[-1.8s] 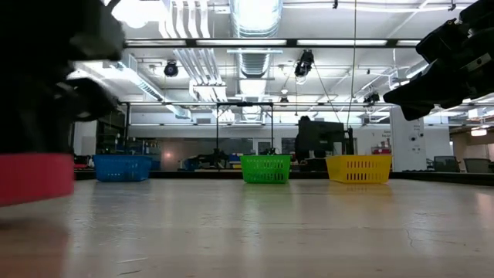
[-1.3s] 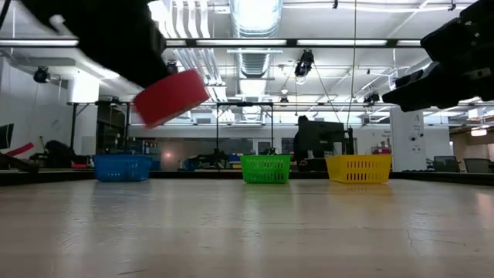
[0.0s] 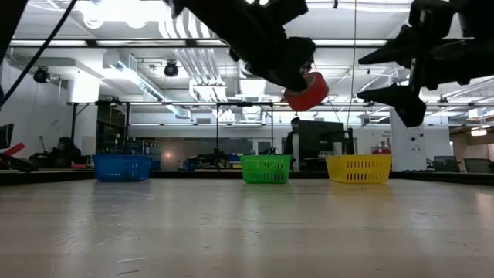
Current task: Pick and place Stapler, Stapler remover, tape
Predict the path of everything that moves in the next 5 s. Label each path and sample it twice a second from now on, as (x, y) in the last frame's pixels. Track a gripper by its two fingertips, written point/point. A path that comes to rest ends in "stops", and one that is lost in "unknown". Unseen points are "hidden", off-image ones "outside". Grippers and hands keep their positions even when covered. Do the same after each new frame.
red tape roll: (306, 92) (308, 93) (310, 94) (312, 99) (326, 119) (359, 133) (370, 154) (372, 166) stops
robot's left gripper: (294, 83)/(297, 85) (300, 85)/(303, 87) (297, 85)/(300, 87) (297, 81)/(304, 85) (289, 74)/(299, 79) (237, 107)/(242, 114) (168, 141)/(165, 151) (89, 116)/(75, 124) outside outside outside
robot's right gripper: (358, 67)/(358, 96) (324, 62)/(328, 96) (313, 73)/(317, 97) (317, 90)/(319, 98) (327, 112)/(331, 118) (361, 129)/(367, 131) (370, 143)/(377, 143) (363, 145)/(377, 145) (343, 115)/(358, 118) (338, 105)/(352, 109) (337, 105)/(350, 110)

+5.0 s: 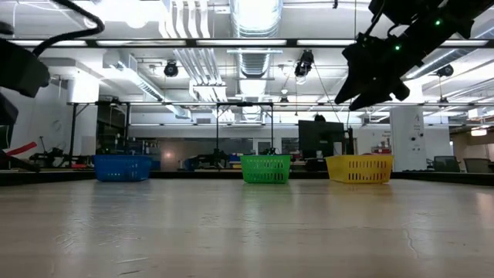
red tape roll: hidden (2, 180) (116, 128) (231, 76) (234, 74) (237, 73) (264, 100) (311, 127) (344, 141) (351, 161) (352, 166)
robot's left gripper: outside outside (161, 87)/(162, 86) (217, 73)/(220, 72) (220, 70)/(223, 69) (223, 64)/(226, 63) (221, 60)/(230, 56) (218, 60)/(232, 54) (218, 61)/(231, 55) (217, 62)/(231, 57) (259, 71)/(259, 71)
robot's right gripper: (337, 105)/(350, 110) (326, 82)/(336, 92) (320, 16)/(320, 46) (272, 28)/(278, 65) (235, 51)/(249, 81) (238, 57)/(246, 76) (250, 84)/(254, 92) (318, 116)/(324, 116) (344, 135)/(351, 135) (343, 144)/(355, 141) (314, 122)/(314, 123)

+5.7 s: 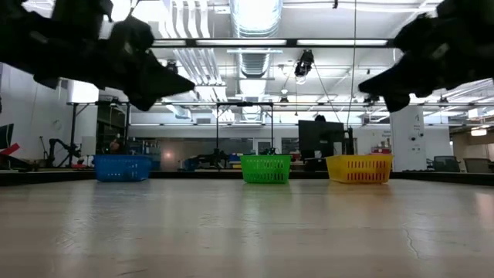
robot's left gripper: (195, 85)/(195, 84) (151, 67)/(151, 67) (135, 57)/(134, 56) (124, 74)/(123, 73) stops
robot's right gripper: (357, 91)/(357, 91) (374, 84)/(374, 84) (390, 91)/(390, 91) (405, 71)/(405, 71) (404, 77)/(404, 77) stops

